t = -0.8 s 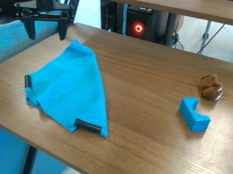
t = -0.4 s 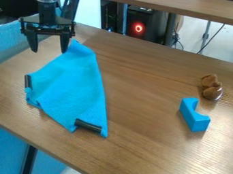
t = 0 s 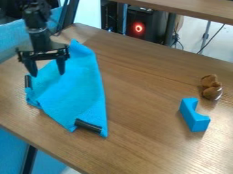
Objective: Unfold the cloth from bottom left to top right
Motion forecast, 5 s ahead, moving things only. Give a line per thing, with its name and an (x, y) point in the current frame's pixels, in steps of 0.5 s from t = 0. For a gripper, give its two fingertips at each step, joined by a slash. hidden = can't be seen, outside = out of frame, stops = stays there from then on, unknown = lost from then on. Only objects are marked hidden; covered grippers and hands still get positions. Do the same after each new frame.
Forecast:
blue cloth with black clips: (71, 89) (71, 89) (71, 89) (71, 89) (71, 89) (71, 89) (70, 90) (73, 89) (77, 87) (81, 85) (90, 87)
black robot gripper: (35, 76)/(62, 74) (30, 85)/(55, 82) (18, 82)/(44, 80) (9, 81)/(37, 80) (14, 80)/(36, 80) (21, 79)/(35, 79) (27, 78)/(35, 78) (50, 75)/(55, 75) (84, 71)/(89, 71) (117, 67)/(122, 67) (138, 64)/(143, 63)

